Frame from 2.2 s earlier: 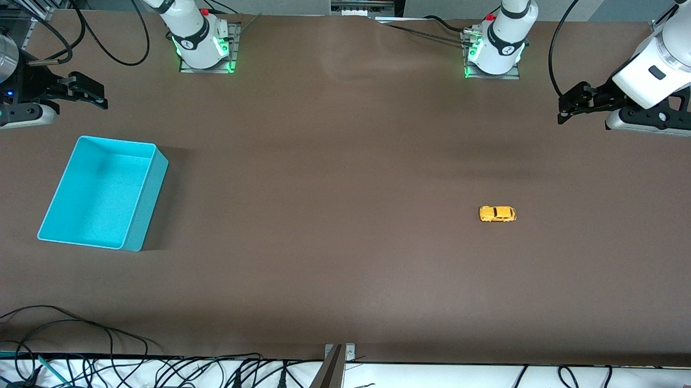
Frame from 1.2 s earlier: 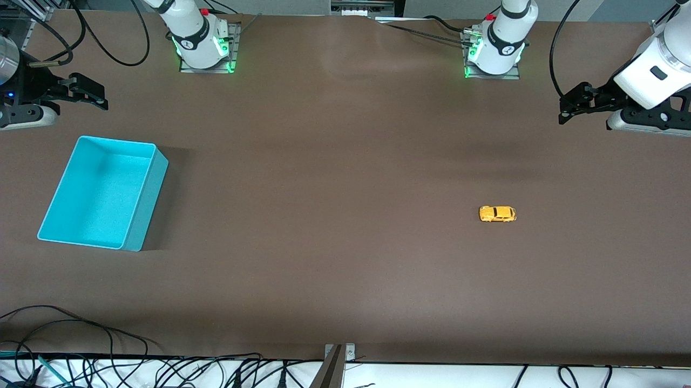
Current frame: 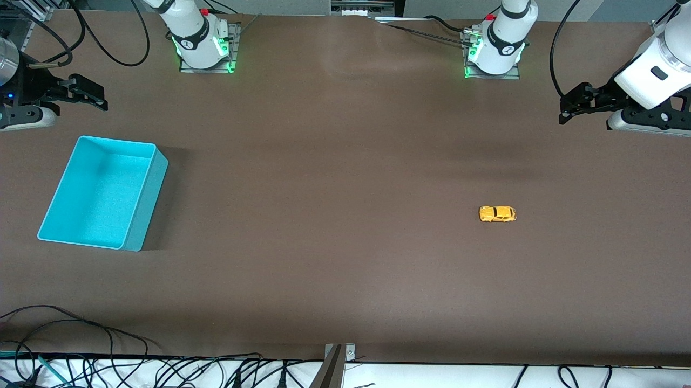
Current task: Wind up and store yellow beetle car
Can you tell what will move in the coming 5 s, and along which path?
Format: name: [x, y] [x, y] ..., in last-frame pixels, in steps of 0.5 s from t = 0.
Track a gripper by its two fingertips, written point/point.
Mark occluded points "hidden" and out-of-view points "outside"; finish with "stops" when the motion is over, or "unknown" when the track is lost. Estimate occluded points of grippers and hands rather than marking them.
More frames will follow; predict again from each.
robot's left gripper: [563, 120]/[606, 124] [563, 120]/[607, 126] [554, 137]/[595, 149] [541, 160]/[575, 181] [527, 177]/[550, 204] [517, 195]/[526, 224] [511, 201]/[516, 229] [503, 201]/[506, 227] [502, 204]/[504, 224] stops

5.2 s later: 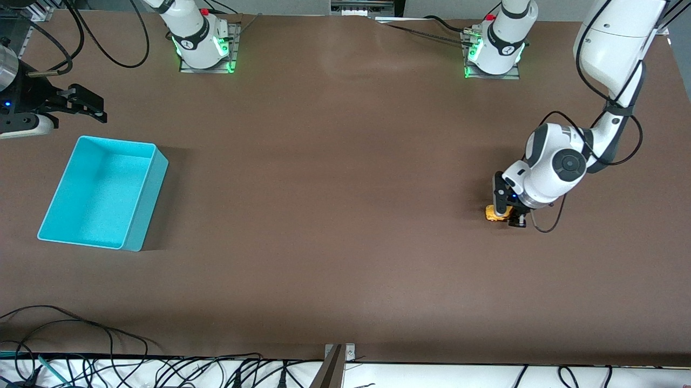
yellow beetle toy car: [503, 213] [530, 212] [549, 210] [558, 210] [566, 210] [568, 210] [568, 210] [567, 210] [563, 210] [486, 211] [329, 215]
robot's left gripper: [508, 207]/[509, 220] [534, 207]/[535, 220] [554, 205]/[555, 218] [565, 205]/[567, 218] [572, 205]/[574, 218] [572, 205]/[574, 217] [572, 205]/[574, 217] [572, 205]/[574, 217] [575, 200]/[578, 219] [585, 189]/[588, 217] [593, 186]/[596, 218]

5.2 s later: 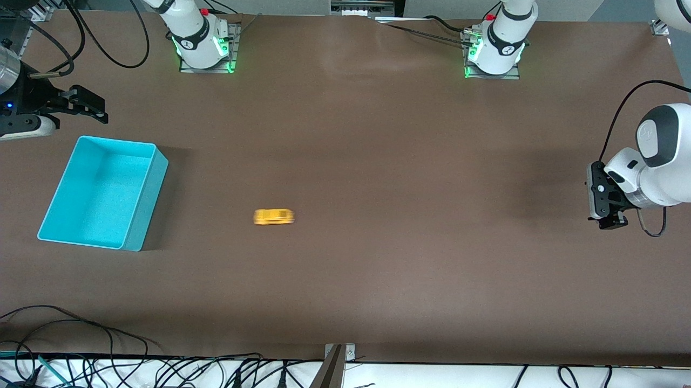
yellow beetle toy car: [273, 217] [199, 222] [177, 223] stops
robot's left gripper: [590, 185]/[593, 218] [580, 181]/[586, 216] [579, 176]/[595, 211] [558, 156]/[600, 179] [582, 132]/[629, 141] [576, 126]/[623, 133] [570, 124]/[617, 131] stops
robot's right gripper: [60, 124]/[104, 119] [60, 124]/[104, 119] [60, 124]/[104, 119] [67, 130]/[110, 125] [74, 137]/[117, 131] [84, 155]/[125, 146] [103, 175]/[138, 157] [125, 197]/[152, 172] [140, 220]/[159, 193] [160, 233]/[173, 205] [169, 234]/[180, 208]

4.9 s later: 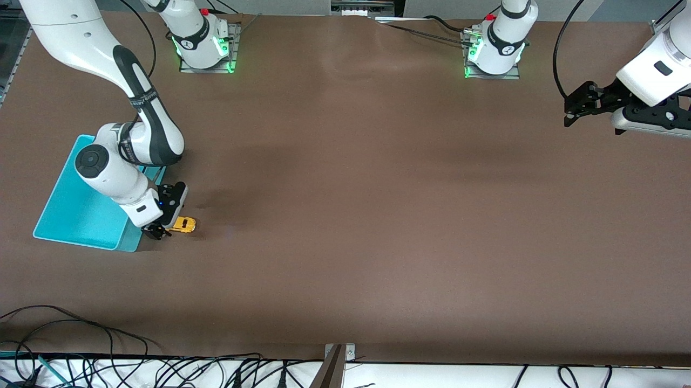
yellow beetle toy car: [177, 223] [177, 223] [177, 222] [173, 216] [170, 210] [164, 201] [134, 187] [109, 175] [104, 168] stops
robot's right gripper: [168, 234]/[179, 208] [171, 235]/[181, 209] [174, 232]/[182, 213] [175, 229]/[181, 217] [171, 223]/[176, 209] [162, 209]/[166, 195] [133, 194]/[136, 179] [107, 184]/[105, 170] [105, 176]/[100, 164] [106, 171]/[100, 160] [111, 173]/[105, 163]

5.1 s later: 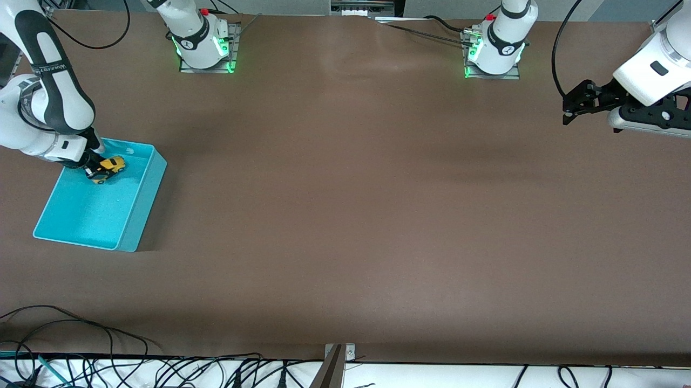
robot's right gripper: [111, 174]/[106, 163] [113, 175]/[105, 160] [118, 185]/[110, 163] [105, 181]/[104, 154] [107, 188]/[117, 157] [104, 177]/[128, 148] [98, 159]/[133, 138] [94, 130]/[132, 118] [81, 123]/[122, 115] [75, 129]/[118, 121] [76, 127]/[118, 120]

